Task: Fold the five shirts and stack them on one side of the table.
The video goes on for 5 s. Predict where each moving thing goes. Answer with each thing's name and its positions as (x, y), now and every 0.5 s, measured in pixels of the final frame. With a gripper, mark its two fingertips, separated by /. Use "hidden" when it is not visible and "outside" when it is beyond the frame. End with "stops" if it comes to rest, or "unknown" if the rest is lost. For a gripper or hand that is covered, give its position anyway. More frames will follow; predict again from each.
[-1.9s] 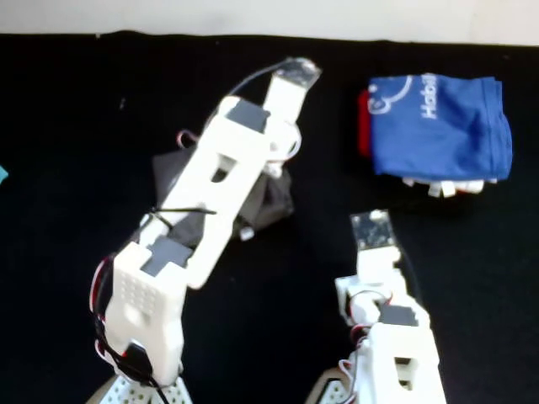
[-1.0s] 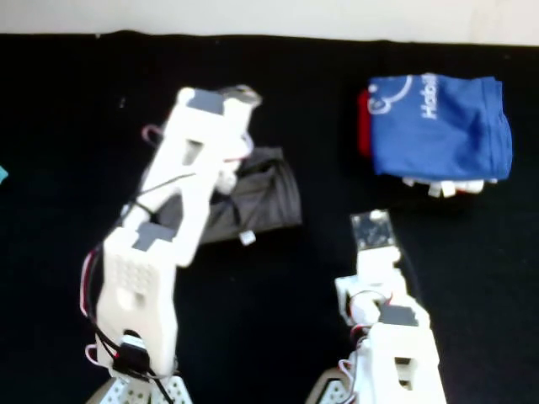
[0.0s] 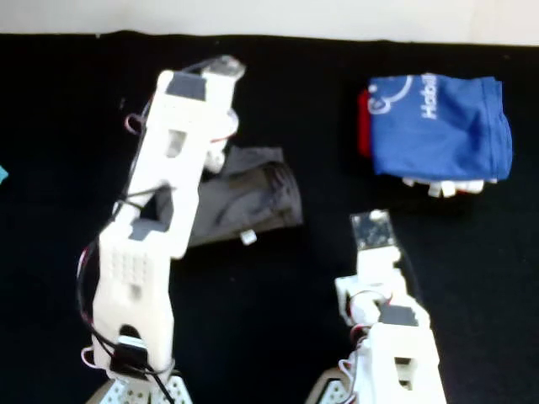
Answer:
left gripper: (215, 174)/(208, 173) (234, 148)/(228, 147) (248, 133)/(241, 132) (244, 155)/(238, 154) (262, 156)/(255, 155) (227, 154)/(219, 153) (191, 152)/(184, 152) (176, 157)/(168, 157) (165, 164)/(157, 164) (164, 156)/(155, 156) (179, 172)/(173, 172)
right gripper: (358, 286)/(365, 285) (358, 286)/(365, 285) (358, 286)/(365, 285) (358, 286)/(365, 285) (358, 286)/(365, 285) (358, 286)/(365, 285) (358, 286)/(365, 285) (358, 286)/(365, 285) (358, 286)/(365, 285) (348, 236)/(355, 234) (282, 189)/(290, 186)

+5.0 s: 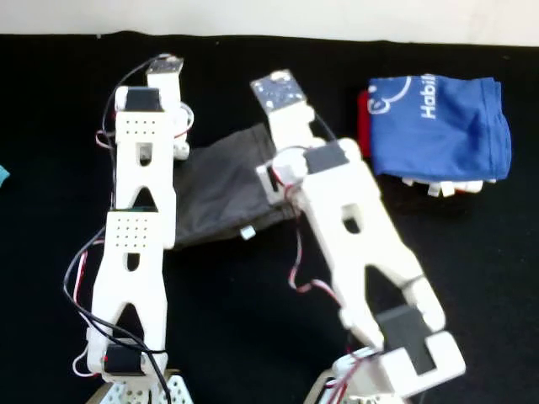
gray folded shirt: (227, 189) (232, 191) (235, 192) (233, 192) (232, 193) (232, 193) (232, 193) (232, 193) (232, 193) (233, 189) (268, 164)
left gripper: (179, 172)/(173, 172) (180, 173)/(173, 173) (178, 174)/(171, 174) (166, 174)/(158, 174) (166, 194)/(159, 194) (179, 232)/(172, 232) (166, 239)/(160, 240) (137, 234)/(131, 236) (123, 254)/(117, 257) stops
right gripper: (282, 189)/(290, 186) (283, 206)/(290, 203) (284, 214)/(291, 212) (286, 187)/(293, 185) (279, 166)/(287, 164) (268, 162)/(275, 159) (275, 156)/(281, 153) (278, 149)/(289, 146) (254, 191)/(275, 182) (258, 188)/(264, 186) (292, 155)/(298, 153)

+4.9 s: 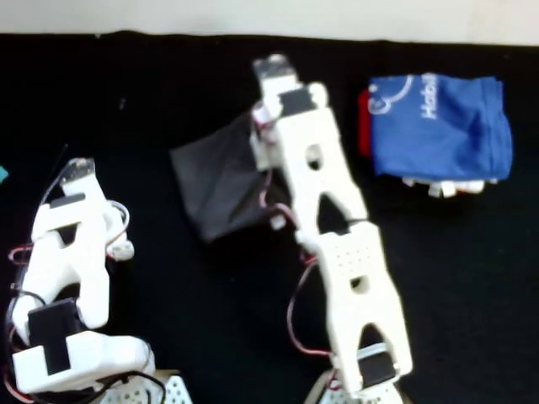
gray folded shirt: (243, 175) (371, 122) (377, 141) (403, 77) (434, 121) (439, 126) (439, 126) (444, 130) (447, 133) stops
right gripper: (274, 164)/(280, 162) (365, 116)/(371, 116) (394, 142)/(401, 142) (419, 91)/(425, 91) (465, 134)/(472, 134) (474, 125)/(488, 126) (469, 117)/(481, 119) (480, 124)/(489, 126) (464, 126)/(473, 127) (421, 129)/(432, 128) (379, 132)/(391, 130)

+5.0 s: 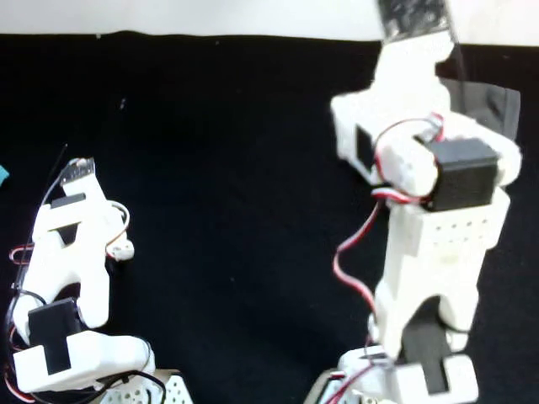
turquoise printed shirt: (3, 174) (3, 174) (3, 174) (3, 174) (3, 174) (3, 174) (3, 174) (3, 176) (14, 178) (64, 185) (114, 192)
left gripper: (123, 254)/(117, 257) (123, 254)/(117, 257) (123, 254)/(117, 257) (123, 254)/(117, 257) outside outside outside outside outside outside (76, 110)/(67, 112)
right gripper: (379, 132)/(391, 130) (355, 210)/(364, 208) (336, 276)/(343, 273) (339, 287)/(346, 284) stops

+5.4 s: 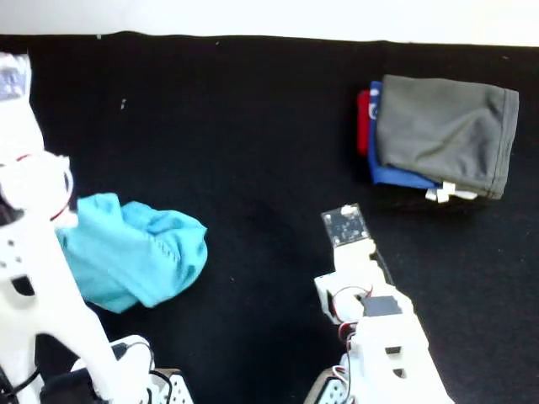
turquoise printed shirt: (120, 252) (109, 261) (105, 270) (114, 264) (123, 258) (158, 200) (189, 173) (200, 224) (206, 237) (204, 242) (202, 245)
left gripper: (66, 223)/(59, 226) (19, 291)/(13, 295) (7, 309)/(2, 312) (12, 301)/(7, 304) (18, 293)/(13, 296) (35, 231)/(30, 234) (56, 185)/(51, 188) (86, 243)/(80, 245) (90, 273)/(85, 276) (74, 277)/(68, 281) (61, 281)/(56, 284)
right gripper: (339, 287)/(346, 284) (307, 237)/(317, 232) (187, 214)/(205, 201) (186, 210)/(198, 201) (185, 205)/(191, 200) (236, 152)/(242, 149) (286, 114)/(293, 113) (298, 204)/(307, 203) (288, 241)/(300, 238) (229, 212)/(244, 204) (181, 189)/(196, 179)

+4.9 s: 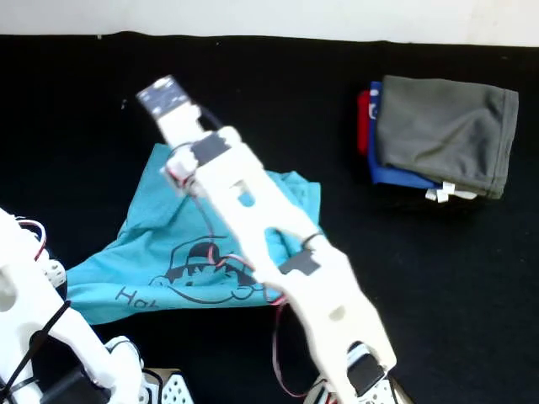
turquoise printed shirt: (202, 245) (203, 245) (200, 240) (197, 239) (197, 239) (196, 238) (192, 226) (192, 183) (215, 175) (238, 167) (257, 160)
left gripper: (61, 281)/(56, 284) (61, 281)/(56, 284) (61, 281)/(56, 284) (61, 281)/(56, 284) (61, 281)/(56, 284) (58, 278)/(53, 281) (45, 247)/(40, 251) (29, 174)/(23, 178) (22, 182)/(15, 186) (15, 189)/(8, 194) (10, 195)/(2, 200)
right gripper: (183, 188)/(200, 177) (174, 192)/(182, 186) (190, 177)/(195, 173) (192, 173)/(202, 165) (188, 179)/(200, 171) (191, 171)/(197, 167) (218, 127)/(224, 124) (291, 58)/(299, 56) (338, 39)/(349, 37) (386, 19)/(399, 18) (424, 3)/(439, 3)

